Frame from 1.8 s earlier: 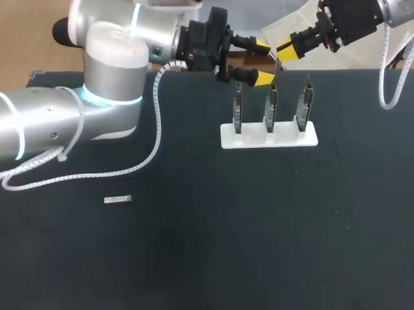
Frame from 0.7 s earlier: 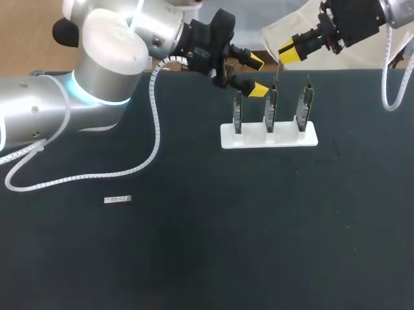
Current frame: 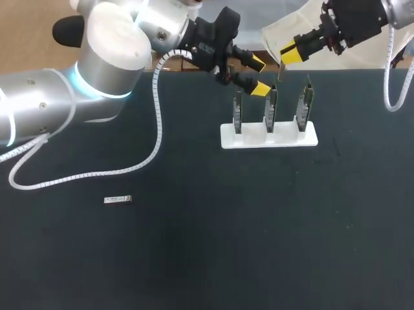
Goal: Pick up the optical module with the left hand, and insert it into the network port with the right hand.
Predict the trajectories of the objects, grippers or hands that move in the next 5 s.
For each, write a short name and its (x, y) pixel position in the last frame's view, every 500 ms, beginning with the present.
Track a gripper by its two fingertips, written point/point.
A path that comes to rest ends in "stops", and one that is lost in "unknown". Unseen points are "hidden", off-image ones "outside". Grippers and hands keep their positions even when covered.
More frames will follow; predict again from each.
silver optical module: (281, 70) (278, 71) (276, 73) (274, 75) stops
robot's right gripper: (282, 58)/(282, 55) (280, 60)/(279, 57) (278, 64)/(276, 61) (276, 66)/(275, 63) stops

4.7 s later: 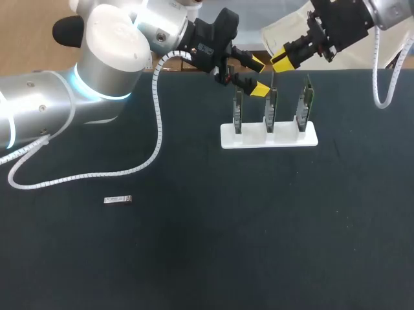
silver optical module: (273, 76) (273, 76) (274, 76) (274, 76) (274, 76) (274, 77) (274, 79) (274, 81) (273, 83) stops
robot's right gripper: (275, 67)/(273, 64) (275, 68)/(274, 65) (276, 68)/(274, 65) (276, 66)/(275, 62) (276, 67)/(275, 64) (275, 69)/(274, 65) (275, 71)/(274, 67) (275, 73)/(274, 70) (275, 75)/(274, 71) (276, 79)/(274, 72) (288, 81)/(283, 61)

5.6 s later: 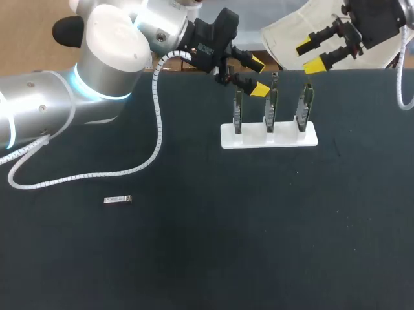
silver optical module: (274, 85) (274, 85) (274, 85) (274, 85) (274, 85) (273, 88) (273, 91) stops
robot's right gripper: (304, 70)/(297, 53) (296, 59)/(295, 56) (283, 63)/(283, 63) (273, 65)/(273, 65) (271, 67)/(271, 67) (273, 71)/(273, 71) (272, 77)/(272, 77) (272, 79)/(272, 79) (272, 80)/(272, 80) (270, 79)/(270, 78) (290, 61)/(290, 61)

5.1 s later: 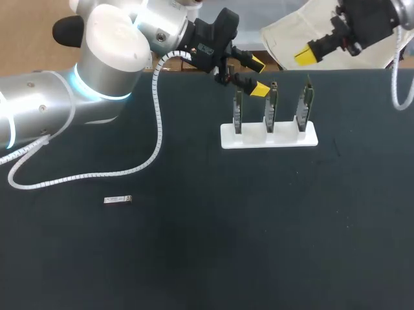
robot's left gripper: (262, 70)/(266, 91) (262, 70)/(266, 91) (262, 70)/(266, 91) (262, 70)/(266, 91) (262, 70)/(266, 91) (257, 52)/(261, 75) (187, 44)/(192, 72) (92, 102)/(103, 132) (77, 111)/(95, 145) (87, 136)/(98, 173) (91, 156)/(95, 193)
robot's right gripper: (296, 61)/(296, 61) (325, 70)/(325, 70) (331, 76)/(331, 75) (330, 79)/(330, 78) (334, 84)/(325, 72) stops

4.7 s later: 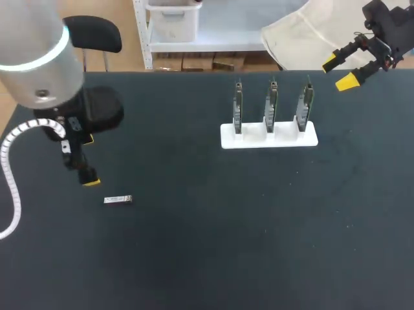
robot's left gripper: (88, 143)/(94, 180) (94, 167)/(98, 204) (101, 170)/(104, 205) (103, 177)/(105, 208) (110, 179)/(112, 211) (109, 186)/(110, 217) (111, 190)/(111, 221) (112, 192)/(114, 222) (112, 190)/(113, 221) stops

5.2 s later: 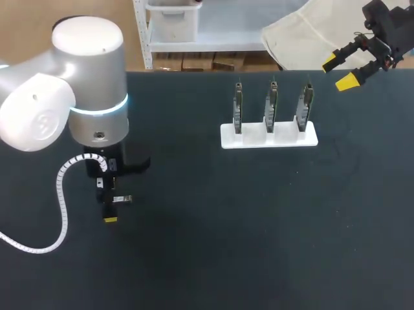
silver optical module: (118, 200) (118, 200) (126, 192) (142, 168) (151, 137) (148, 138) (189, 91) (222, 52) (231, 47) (263, 29) (297, 19)
robot's left gripper: (109, 189)/(110, 219) (110, 194)/(110, 213) (110, 202)/(110, 206) (132, 173)/(132, 178) (143, 143)/(143, 147) (141, 144)/(141, 149) (178, 91)/(178, 96) (219, 60)/(219, 65) (222, 55)/(222, 60) (259, 37)/(259, 42) (294, 29)/(295, 33)

